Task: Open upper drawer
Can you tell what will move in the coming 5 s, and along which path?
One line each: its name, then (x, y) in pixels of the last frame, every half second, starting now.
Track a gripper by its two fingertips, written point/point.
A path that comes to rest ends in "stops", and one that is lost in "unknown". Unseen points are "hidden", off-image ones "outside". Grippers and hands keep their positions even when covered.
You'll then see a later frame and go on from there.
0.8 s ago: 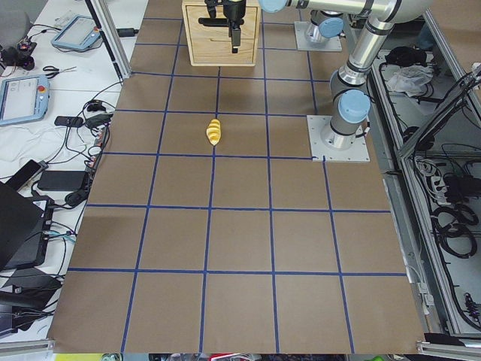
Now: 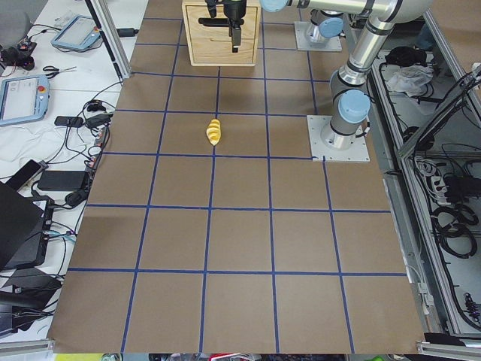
wooden drawer with black handle: (221, 18) (221, 18) (221, 18) (221, 18) (221, 18) (221, 18) (221, 22) (221, 28) (221, 36) (221, 44) (221, 46)
gripper: (235, 52)/(235, 47) (231, 51)/(231, 46) (227, 49)/(227, 45) (223, 45)/(223, 41) (219, 38)/(219, 34) (216, 41)/(216, 37) (212, 49)/(212, 45) (209, 58)/(209, 53) (206, 67)/(206, 62) (204, 75)/(204, 70) (210, 64)/(210, 59)

